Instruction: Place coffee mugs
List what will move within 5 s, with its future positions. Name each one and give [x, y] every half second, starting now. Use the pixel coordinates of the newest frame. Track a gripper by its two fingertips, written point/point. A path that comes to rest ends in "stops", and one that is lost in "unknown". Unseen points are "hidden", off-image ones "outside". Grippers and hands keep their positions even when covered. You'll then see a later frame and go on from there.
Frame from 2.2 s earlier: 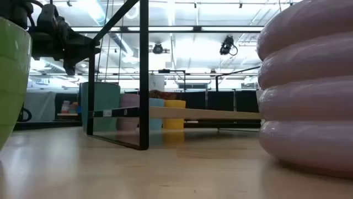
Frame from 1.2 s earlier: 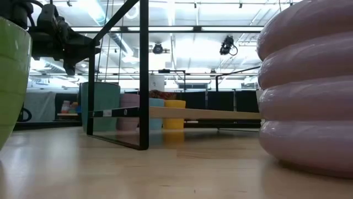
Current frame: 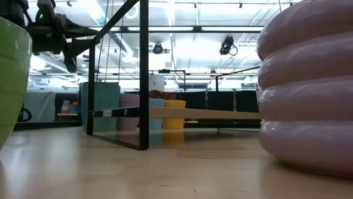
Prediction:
robot's left gripper: [100, 41]/[99, 33] [104, 43]/[105, 35] [105, 47]/[107, 41] [109, 59]/[113, 53] [115, 70]/[119, 65] [106, 79]/[110, 77] [104, 76]/[106, 73] [110, 75]/[112, 74] [105, 86]/[109, 85] [101, 97]/[104, 97] [100, 97]/[101, 97]
robot's right gripper: [274, 40]/[274, 40] [275, 35]/[275, 35] [277, 27]/[277, 27] [276, 20]/[276, 21] [261, 24]/[259, 27] [252, 34]/[250, 37] [250, 42]/[246, 45] [248, 55]/[244, 57] stops

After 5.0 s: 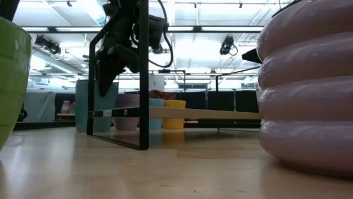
tall teal mug: [97, 106] [107, 86] [129, 67] [182, 65] [209, 72] [211, 77] [213, 81] [210, 84] [208, 88] [209, 89] [215, 89]
robot's left gripper: [100, 97]/[101, 97] [102, 85]/[103, 85] [135, 47]/[137, 46] [194, 55]/[195, 53] [215, 54]/[216, 53] [222, 58]/[223, 57] [215, 70]/[217, 69] [211, 76]/[212, 75] [211, 77]/[213, 76] [214, 77]/[216, 75] [216, 76]/[220, 73]
robot's right gripper: [247, 53]/[243, 55] [246, 53]/[243, 55] [248, 58]/[244, 60] [249, 59]/[247, 61] [265, 25]/[261, 28] [270, 16]/[265, 20] stops

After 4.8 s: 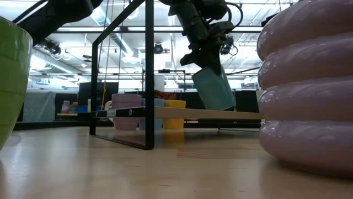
robot's left gripper: [215, 76]/[220, 73] [221, 73]/[225, 71] [226, 71]/[230, 70] [228, 72]/[232, 71] [221, 55]/[225, 54] [198, 65]/[200, 65] [184, 74]/[187, 74] [179, 88]/[182, 88] [177, 98]/[180, 97] [177, 101]/[180, 101] [177, 110]/[178, 110]
robot's right gripper: [268, 18]/[264, 21] [268, 18]/[264, 22] [268, 20]/[264, 24] [269, 23]/[265, 26] [269, 24]/[265, 27] [268, 31]/[264, 34] [268, 33]/[265, 36] stops

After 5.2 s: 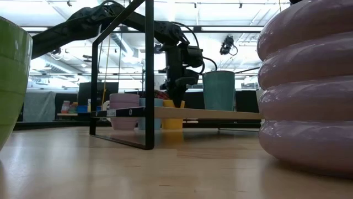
yellow mug: [173, 114] [173, 99] [171, 80] [175, 67] [183, 71] [190, 84] [194, 90] stops
robot's left gripper: [177, 110]/[178, 110] [180, 97]/[181, 96] [180, 67]/[181, 66] [179, 57]/[181, 57] [195, 68]/[197, 67] [202, 79]/[204, 79] [203, 84]/[204, 83] [204, 86]/[206, 85] [206, 82]/[211, 80] [209, 73]/[214, 71] [182, 64]/[184, 64]

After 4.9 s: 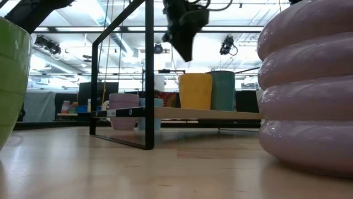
light blue mug: [150, 114] [150, 114] [150, 114] [150, 114] [151, 105] [153, 81] [157, 67] [161, 72] [164, 76] [169, 83] [171, 86]
robot's left gripper: [187, 62]/[190, 61] [166, 81]/[168, 81] [159, 95]/[162, 95] [153, 108]/[158, 109] [160, 103]/[161, 103] [159, 73]/[160, 74] [166, 50]/[167, 51] [166, 35]/[167, 34] [170, 63]/[172, 63] [176, 76]/[178, 76] [180, 76]/[181, 76]

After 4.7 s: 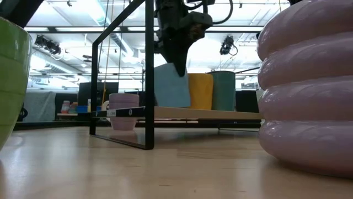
pink ribbed mug: [124, 112] [124, 112] [124, 112] [124, 112] [124, 112] [124, 112] [124, 112] [124, 112] [124, 112] [124, 112] [131, 68]
robot's left gripper: [179, 76]/[181, 76] [179, 76]/[180, 76] [179, 79]/[183, 78] [185, 70]/[191, 68] [184, 66]/[189, 63] [179, 71]/[183, 70] [164, 69]/[168, 69] [143, 79]/[145, 79] [130, 94]/[136, 94] [131, 103]/[133, 103] [133, 60]/[134, 60]

